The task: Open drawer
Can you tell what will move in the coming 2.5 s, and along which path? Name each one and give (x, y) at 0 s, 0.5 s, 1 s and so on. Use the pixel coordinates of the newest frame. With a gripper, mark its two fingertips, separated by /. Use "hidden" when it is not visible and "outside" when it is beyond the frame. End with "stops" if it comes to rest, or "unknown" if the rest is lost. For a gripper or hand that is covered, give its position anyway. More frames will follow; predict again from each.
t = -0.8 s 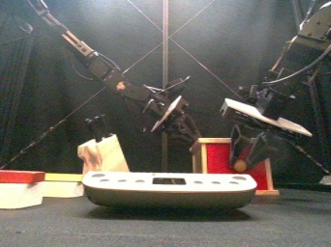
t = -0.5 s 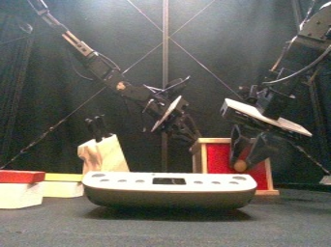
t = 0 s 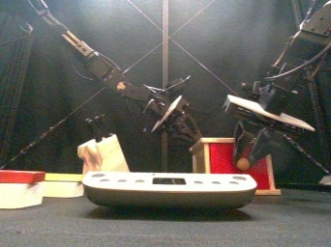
robot's right gripper: (233, 150)/(249, 157) (240, 149)/(250, 153) (235, 148)/(258, 157) (235, 150)/(259, 160) (235, 156)/(259, 165) (236, 159)/(256, 166)

